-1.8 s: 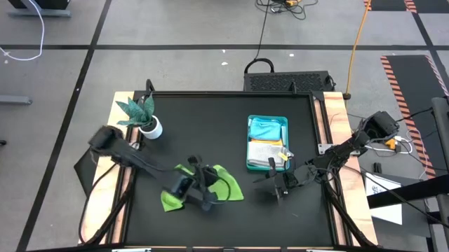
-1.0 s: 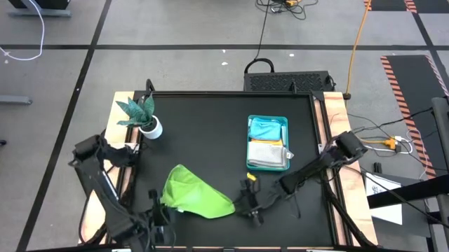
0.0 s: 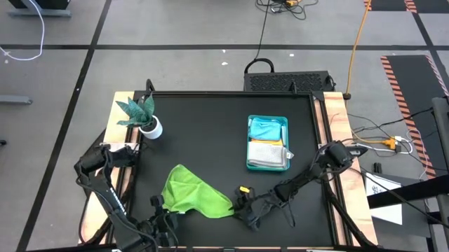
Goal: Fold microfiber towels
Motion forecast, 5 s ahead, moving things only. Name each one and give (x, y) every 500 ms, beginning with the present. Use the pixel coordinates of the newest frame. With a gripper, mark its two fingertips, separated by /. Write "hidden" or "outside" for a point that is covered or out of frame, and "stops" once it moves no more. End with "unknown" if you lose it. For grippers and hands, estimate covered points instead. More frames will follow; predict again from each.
green microfiber towel: (193, 195) (207, 213) (221, 232) (223, 195) (209, 165) (209, 164) (209, 162) (209, 159) (208, 156) (208, 152) (206, 152)
left gripper: (177, 211)/(178, 213) (176, 214)/(177, 216) (175, 216)/(175, 218) (189, 162)/(190, 164) (173, 138)/(175, 139) (174, 138)/(176, 140) (175, 138)/(177, 140) (178, 137)/(181, 140) (182, 136)/(188, 141) (186, 135)/(195, 142) (191, 142)/(200, 150)
right gripper: (229, 209)/(231, 211) (246, 208)/(247, 210) (262, 208)/(263, 210) (243, 148)/(243, 150) (238, 141)/(239, 143) (235, 143)/(236, 146) (233, 145)/(233, 148) (233, 146)/(234, 152) (235, 146)/(237, 157) (237, 145)/(240, 162) (236, 154)/(239, 176)

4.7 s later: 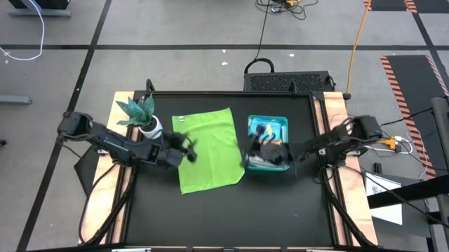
green microfiber towel: (208, 150) (204, 152) (201, 154) (198, 155) (198, 155) (198, 156) (199, 157) (200, 159) (201, 163) (202, 165) (203, 167)
left gripper: (188, 134)/(197, 142) (192, 148)/(202, 155) (197, 161)/(206, 168) (200, 171)/(210, 177) (200, 169)/(209, 174) (202, 168)/(210, 173) (203, 169)/(211, 174) (203, 170)/(211, 175) (204, 181)/(211, 185) (205, 185)/(212, 189) (206, 188)/(213, 193)
right gripper: (238, 145)/(241, 165) (234, 161)/(238, 184) (231, 176)/(234, 204) (226, 188)/(229, 216) (217, 181)/(221, 195) (217, 182)/(222, 199) (215, 188)/(221, 200) (217, 196)/(220, 199) (223, 202)/(225, 204) (227, 204)/(227, 208) (230, 205)/(229, 212)

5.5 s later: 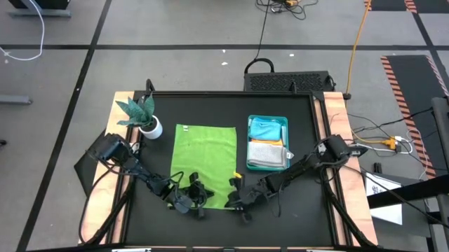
green microfiber towel: (203, 167) (205, 168) (204, 168) (204, 177) (206, 179) (211, 186) stops
left gripper: (206, 189)/(214, 194) (201, 204)/(208, 209) (187, 196)/(192, 201) (179, 207)/(184, 213) (171, 209)/(176, 215) (176, 229)/(184, 235) (178, 213)/(182, 229) (176, 218)/(183, 228) (178, 223)/(181, 226) (186, 220)/(188, 222) (190, 216)/(192, 218)
right gripper: (227, 197)/(224, 206) (232, 202)/(229, 212) (232, 198)/(226, 209) (237, 205)/(235, 217) (236, 207)/(232, 219) (240, 221)/(243, 226) (237, 217)/(240, 221) (236, 216)/(239, 221) (229, 220)/(231, 222) (210, 219)/(213, 228) (199, 216)/(202, 225)

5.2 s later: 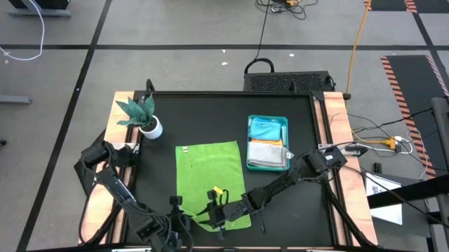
left gripper: (191, 215)/(192, 217) (192, 214)/(193, 216) (191, 211)/(193, 213) (185, 211)/(187, 213) (185, 214)/(187, 216) (186, 218)/(188, 219) (185, 220)/(187, 222) (186, 218)/(188, 220) (186, 214)/(187, 216) (183, 218)/(184, 220) (178, 225)/(179, 226)
right gripper: (196, 214)/(199, 223) (196, 213)/(198, 219) (197, 210)/(197, 213) (201, 210)/(202, 213) (206, 212)/(211, 221) (217, 214)/(224, 228) (248, 218)/(254, 230) (254, 215)/(261, 234) (247, 218)/(255, 229) (248, 223)/(253, 229) (251, 228)/(253, 230)

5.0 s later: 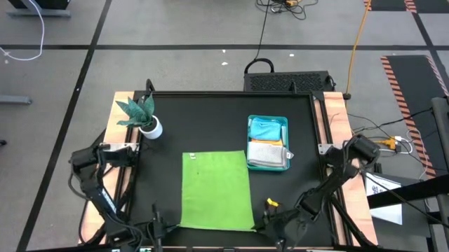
green microfiber towel: (217, 191) (217, 198) (217, 202) (218, 196) (218, 194) stops
left gripper: (178, 225)/(179, 226) (176, 228)/(177, 230) (184, 217)/(185, 219) (190, 190)/(191, 192) (189, 183)/(190, 184) (185, 203)/(186, 205) (186, 192)/(187, 193) (185, 182)/(186, 184) (184, 177)/(186, 179) stops
right gripper: (251, 228)/(253, 230) (254, 228)/(255, 230) (252, 214)/(253, 216) (246, 187)/(247, 189) (247, 181)/(249, 183) (250, 200)/(251, 203) (246, 188)/(247, 191) (242, 177)/(243, 178) (242, 172)/(243, 174) stops

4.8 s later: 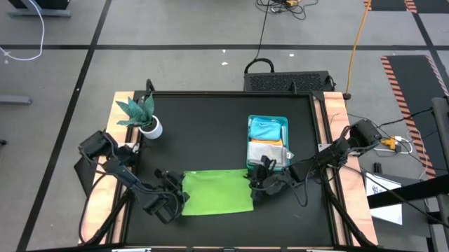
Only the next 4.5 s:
teal basket with folded towels: (268, 143) (267, 141) (267, 139) (267, 139) (267, 138) (268, 136) stops
left gripper: (184, 174)/(185, 176) (187, 174)/(189, 177) (178, 173)/(184, 191) (186, 172)/(189, 182) (187, 171)/(192, 188) (187, 177)/(193, 189) (187, 182)/(195, 191) (184, 191)/(192, 197) (185, 190)/(188, 193) (190, 188)/(192, 190)
right gripper: (243, 176)/(245, 178) (246, 169)/(247, 171) (244, 169)/(248, 175) (246, 185)/(245, 195) (248, 189)/(247, 204) (248, 184)/(248, 196) (247, 179)/(249, 188) (247, 181)/(248, 188) (247, 185)/(248, 190) (247, 188)/(248, 190)

